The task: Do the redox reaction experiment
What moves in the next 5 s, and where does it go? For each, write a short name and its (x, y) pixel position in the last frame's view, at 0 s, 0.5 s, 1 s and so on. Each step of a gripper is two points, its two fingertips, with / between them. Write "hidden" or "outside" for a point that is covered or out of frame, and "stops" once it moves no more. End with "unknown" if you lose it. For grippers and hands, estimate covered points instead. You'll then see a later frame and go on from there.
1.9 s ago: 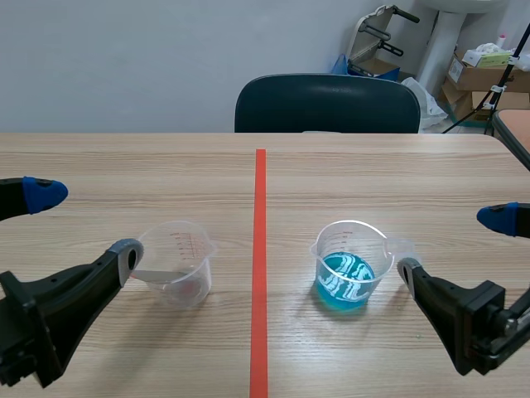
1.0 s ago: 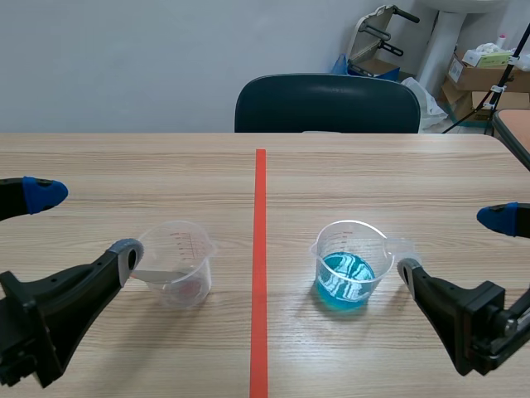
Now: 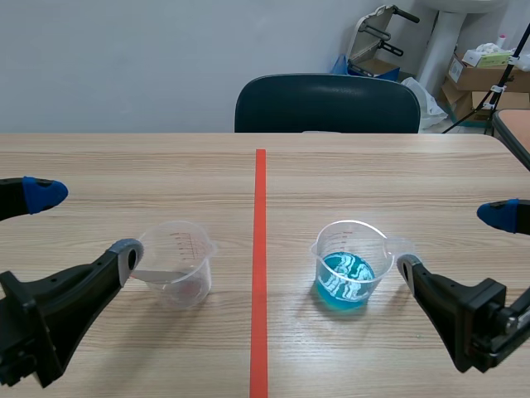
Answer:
metal strip with red tape tab: (151, 276) (151, 276) (151, 276) (151, 276) (151, 276) (151, 273) (152, 267) (160, 239) (139, 213) (109, 174) (101, 155)
robot's left gripper: (51, 189)/(120, 232) (51, 192)/(120, 235) outside/(26, 228) outside/(25, 264) (0, 147)/(38, 227) outside/(5, 193) outside outside outside outside outside
robot's right gripper: (414, 258)/(488, 212) (393, 254)/(464, 203) (279, 219)/(343, 152) (191, 258)/(240, 177) (108, 311)/(155, 219) (101, 281)/(136, 217) (108, 249)/(129, 214) (133, 208)/(135, 206) (106, 168)/(108, 166) (40, 97)/(42, 95) (40, 29)/(42, 27)

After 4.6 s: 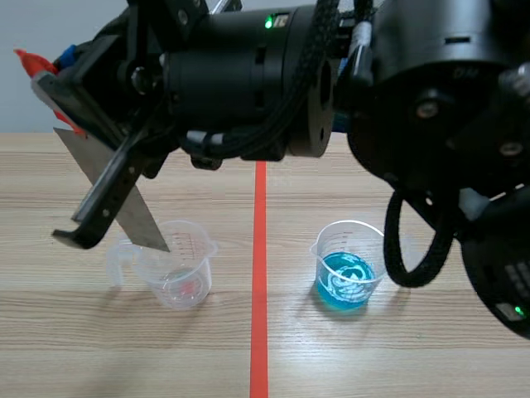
metal strip with red tape tab: (104, 166) (100, 153) (97, 139) (97, 137) (98, 136) (98, 136) (98, 137) (112, 139) (188, 145) (291, 143) (342, 133)
robot's right gripper: (52, 83)/(54, 81) (44, 30)/(46, 29) (44, 33)/(47, 31) (44, 33)/(47, 31) (44, 33)/(47, 31) (44, 33)/(47, 31) (44, 33)/(47, 31) (51, 39)/(53, 37) (156, 55)/(158, 54) (284, 58)/(285, 57) (389, 51)/(389, 49)

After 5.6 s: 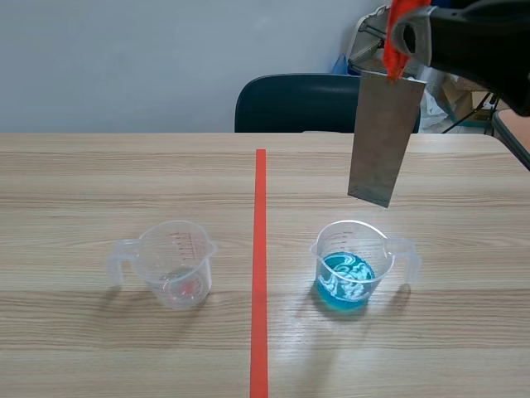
metal strip with red tape tab: (387, 118) (379, 124) (375, 130) (376, 132) (376, 132) (377, 134) (378, 138) (378, 138) (378, 138) (380, 139) (385, 139)
robot's left gripper: outside outside outside outside outside outside outside outside outside outside (85, 177)/(85, 177)
robot's right gripper: (407, 24)/(408, 22) (389, 36)/(389, 34) (389, 42)/(390, 40) (389, 42)/(390, 40) (389, 43)/(390, 41) (389, 47)/(390, 45) (389, 50)/(390, 48) (389, 50)/(390, 48) (389, 50)/(390, 48) (389, 49)/(390, 47) (398, 53)/(399, 51)

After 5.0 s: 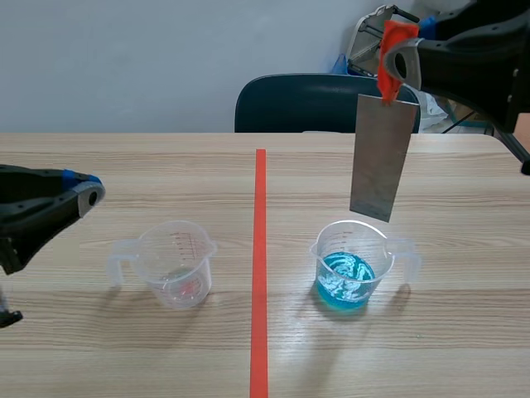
metal strip with red tape tab: (385, 139) (379, 148) (376, 152) stops
robot's left gripper: (85, 177)/(85, 177) (178, 214)/(178, 214) (247, 196)/(247, 196) (266, 218)/(266, 218) (275, 218)/(275, 218) (291, 215)/(291, 215) (223, 212)/(264, 253) (179, 193)/(236, 266) (155, 212)/(208, 298) (152, 223)/(202, 305) (148, 208)/(204, 286)
robot's right gripper: (398, 53)/(399, 51) (390, 69)/(391, 68) stops

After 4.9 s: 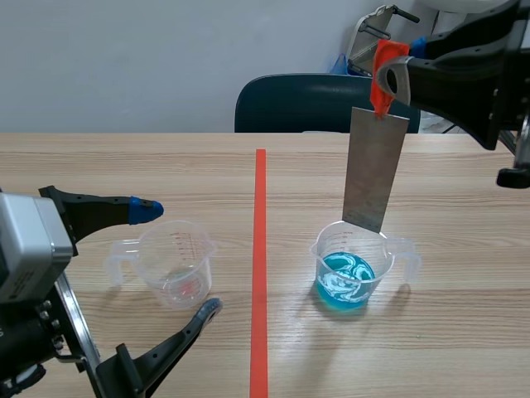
metal strip with red tape tab: (376, 153) (376, 153) (376, 153) (376, 153) (376, 153) (377, 153) (377, 151) (377, 152) (371, 178) (365, 204) (360, 221)
robot's right gripper: (390, 69)/(391, 68) (391, 69)/(391, 68) (391, 69)/(392, 67) (391, 69)/(392, 67) (391, 69)/(392, 67) (391, 70)/(392, 69) (391, 70)/(392, 69) (388, 70)/(389, 68) (373, 97)/(374, 96) (367, 143)/(368, 142) (361, 175)/(361, 173)

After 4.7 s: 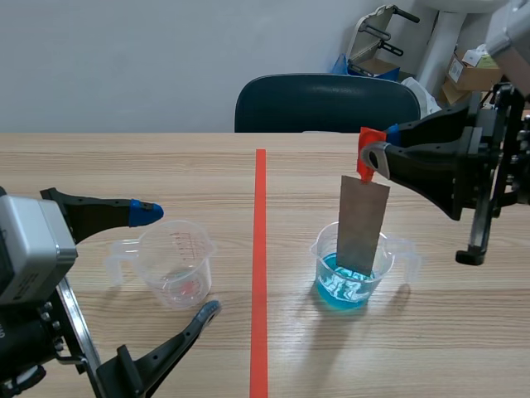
metal strip with red tape tab: (363, 214) (358, 225) (353, 236) (351, 240) stops
robot's right gripper: (372, 149)/(373, 148) (360, 191)/(360, 189) (353, 200)/(353, 199) stops

